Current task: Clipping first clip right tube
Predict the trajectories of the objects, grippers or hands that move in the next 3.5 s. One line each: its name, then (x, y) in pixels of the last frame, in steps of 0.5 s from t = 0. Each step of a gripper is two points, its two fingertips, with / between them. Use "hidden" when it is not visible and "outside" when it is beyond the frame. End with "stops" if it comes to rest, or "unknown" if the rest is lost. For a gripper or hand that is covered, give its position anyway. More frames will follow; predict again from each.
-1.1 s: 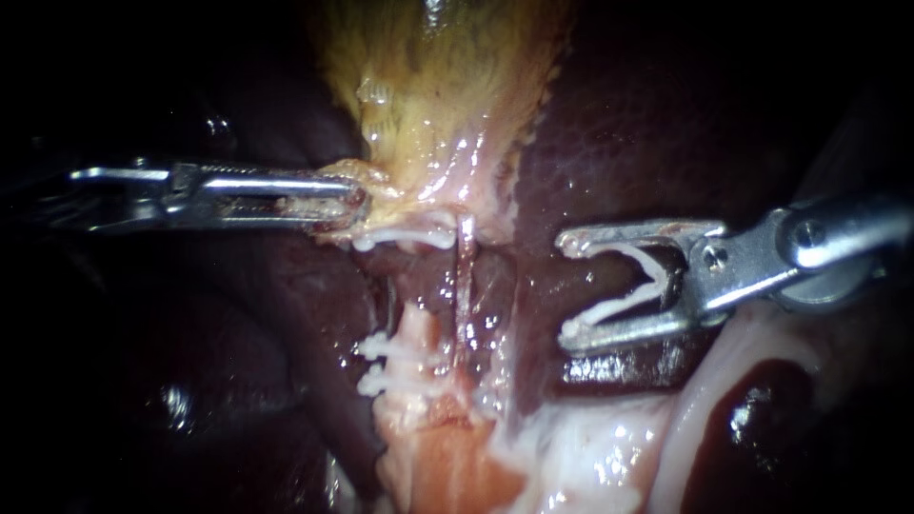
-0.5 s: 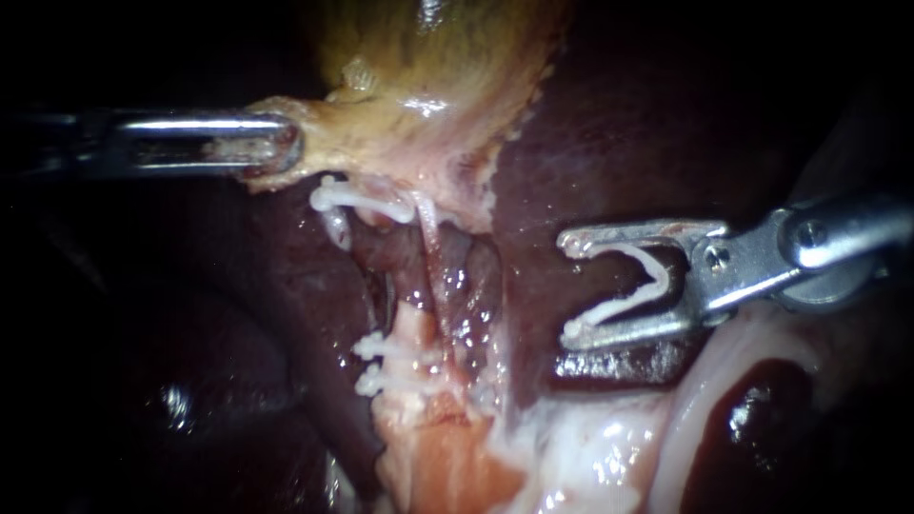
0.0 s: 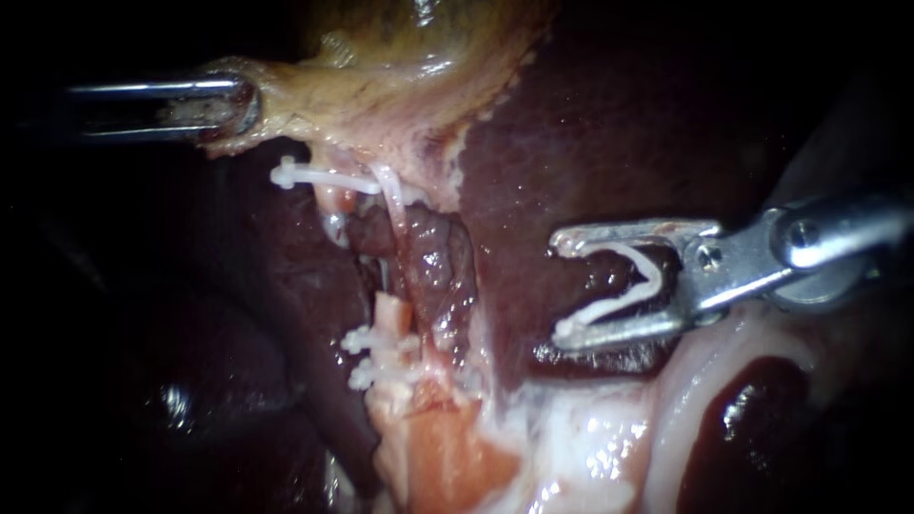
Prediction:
white surgical clip: (615, 281) (551, 316) (483, 326) (436, 336) (419, 379) (410, 410) (406, 409) (401, 408)
thin reddish tube: (410, 268) (411, 268) (412, 269) (411, 271) (404, 280) (397, 293) stops
orange tube with two clips: (388, 347) (388, 347) (388, 348) (385, 353) (372, 376) (368, 386) (371, 378) (374, 371)
right gripper: (551, 240)/(554, 338) (491, 280)/(488, 373) (430, 292)/(424, 378) (388, 303)/(380, 383) (365, 346)/(366, 432) (349, 384)/(356, 462) (344, 398)/(350, 452) (339, 413)/(344, 442)

